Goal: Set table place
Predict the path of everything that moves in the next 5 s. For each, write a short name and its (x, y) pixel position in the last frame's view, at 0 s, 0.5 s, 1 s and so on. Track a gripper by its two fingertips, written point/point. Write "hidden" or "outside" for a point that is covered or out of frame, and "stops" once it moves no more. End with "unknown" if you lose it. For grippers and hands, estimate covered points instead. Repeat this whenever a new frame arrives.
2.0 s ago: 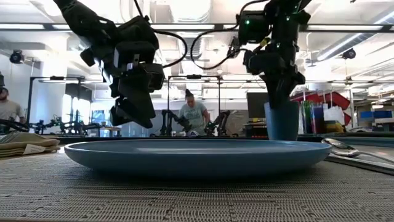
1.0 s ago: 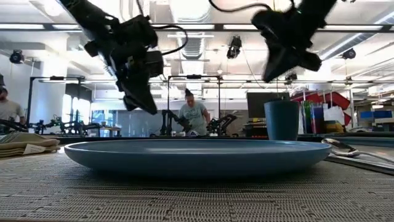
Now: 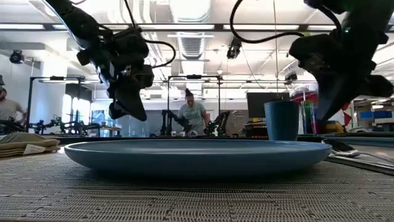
left gripper: (143, 121)/(146, 119) (138, 122)/(141, 120) (135, 123)/(138, 121) (134, 123)/(137, 121) (123, 129)/(126, 127) (97, 142)/(101, 142) (88, 140)/(91, 140) (73, 123)/(77, 122) (33, 120)/(36, 120) (0, 133)/(0, 132) (0, 148)/(0, 148)
right gripper: (316, 120)/(321, 123) (338, 135)/(344, 137) (351, 145)/(359, 147) (350, 148)/(360, 150) (346, 149)/(356, 152) (341, 147)/(349, 149) (337, 146)/(344, 148) (335, 145)/(341, 148) (337, 145)/(344, 147) (339, 134)/(343, 137) (339, 121)/(344, 125)

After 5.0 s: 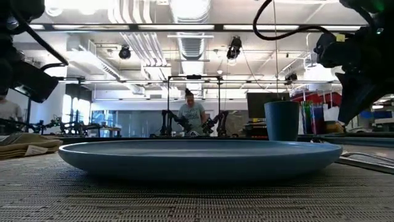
left gripper: (0, 148)/(0, 148) (0, 142)/(0, 142) (41, 110)/(42, 109) (99, 63)/(102, 60) (151, 35)/(152, 33) (155, 34)/(156, 31) (156, 31)/(156, 27) (146, 33)/(146, 29) (129, 38)/(129, 35) (117, 45)/(117, 42) (113, 50)/(113, 46)
right gripper: (339, 121)/(344, 125) (337, 118)/(342, 121) (328, 102)/(332, 105) (304, 64)/(307, 67) (287, 0)/(288, 2) (281, 12)/(282, 16) (280, 17)/(281, 20) (283, 29)/(284, 33) (290, 47)/(291, 52) (299, 68)/(301, 72) (301, 63)/(302, 67)

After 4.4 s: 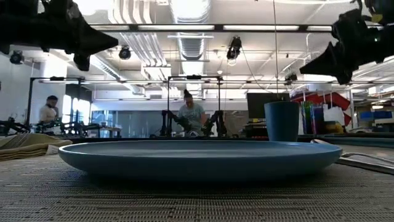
left gripper: (118, 44)/(118, 41) (114, 49)/(114, 45) (110, 53)/(110, 50) (107, 60)/(107, 56) (110, 72)/(111, 69) (111, 83)/(112, 80) (111, 91)/(112, 87) stops
right gripper: (299, 69)/(301, 73) (300, 64)/(302, 68) (301, 58)/(302, 63) (302, 54)/(303, 59) stops

